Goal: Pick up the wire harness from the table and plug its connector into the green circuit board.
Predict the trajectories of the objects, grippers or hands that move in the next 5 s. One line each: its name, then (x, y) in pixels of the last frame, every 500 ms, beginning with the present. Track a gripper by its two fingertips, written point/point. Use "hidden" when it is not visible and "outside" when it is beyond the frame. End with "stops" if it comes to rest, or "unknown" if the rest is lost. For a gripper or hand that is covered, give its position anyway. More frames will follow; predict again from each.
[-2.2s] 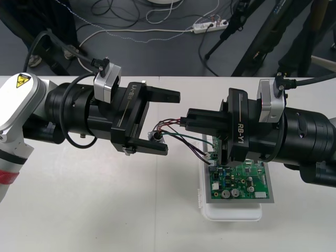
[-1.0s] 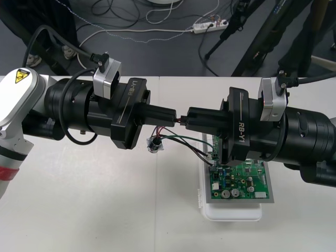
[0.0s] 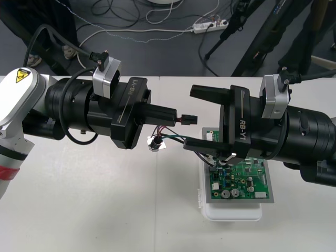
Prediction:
wire harness: (174, 138) (174, 138) (165, 144) (149, 149) (130, 153) (122, 158) (120, 163) (127, 168) (140, 172) (152, 175) (159, 170)
robot's left gripper: (173, 123)/(173, 122) (172, 122)/(172, 122) (162, 129)/(162, 129) (141, 132)/(141, 132) (117, 139)/(117, 139) (101, 145)/(101, 144) (102, 150)/(102, 150) (120, 166)/(120, 166) (133, 170)/(133, 170) (148, 168)/(148, 167) (156, 162)/(156, 162)
robot's right gripper: (185, 137)/(190, 91) (185, 138)/(191, 88) (208, 145)/(206, 94) (238, 140)/(232, 91) (261, 147)/(250, 98) (263, 158)/(252, 114) (280, 170)/(266, 129) (291, 171)/(279, 133) (298, 178)/(288, 142) (304, 181)/(298, 145) (301, 184)/(300, 150)

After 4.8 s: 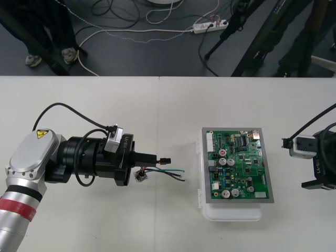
wire harness: (156, 171) (162, 169) (168, 171) (174, 174) (177, 176) (178, 175) (180, 174) (181, 173) stops
robot's left gripper: (153, 164)/(153, 164) (160, 162)/(160, 162) (168, 166)/(168, 166) (174, 170)/(174, 170) (176, 173)/(176, 173) (182, 170)/(182, 170) (183, 170)/(183, 170) (186, 171)/(186, 170) (189, 172)/(189, 172) (190, 172)/(190, 171) (192, 174)/(192, 174)
robot's right gripper: (303, 181)/(301, 146) (297, 187)/(296, 153) (293, 184)/(289, 150) (287, 183)/(281, 149) (281, 182)/(275, 149) (275, 180)/(269, 147) (272, 179)/(266, 146) (270, 179)/(264, 147) (269, 179)/(263, 147) stops

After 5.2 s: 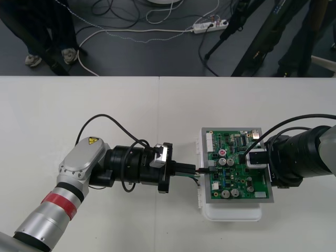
robot's left gripper: (192, 174)/(192, 174) (192, 172)/(192, 172) (192, 171)/(192, 171) (193, 170)/(193, 170) (194, 171)/(194, 170) (195, 170)/(195, 170) (196, 170)/(196, 170) (198, 170)/(198, 170) (198, 170)/(198, 170) (198, 173)/(198, 165) (198, 185)/(198, 148)

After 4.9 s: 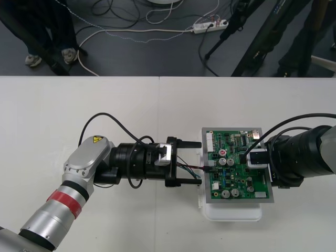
robot's left gripper: (198, 183)/(198, 150) (197, 184)/(197, 147) (174, 181)/(175, 146) (137, 177)/(141, 143) (96, 177)/(100, 143) (59, 181)/(65, 145) (29, 177)/(37, 137) (11, 173)/(22, 128) outside/(7, 116) stops
robot's right gripper: (267, 179)/(262, 147) (269, 179)/(264, 146) (278, 173)/(272, 141) (299, 168)/(290, 135) (307, 160)/(297, 125) (320, 160)/(307, 122) outside/(327, 107) outside outside outside outside

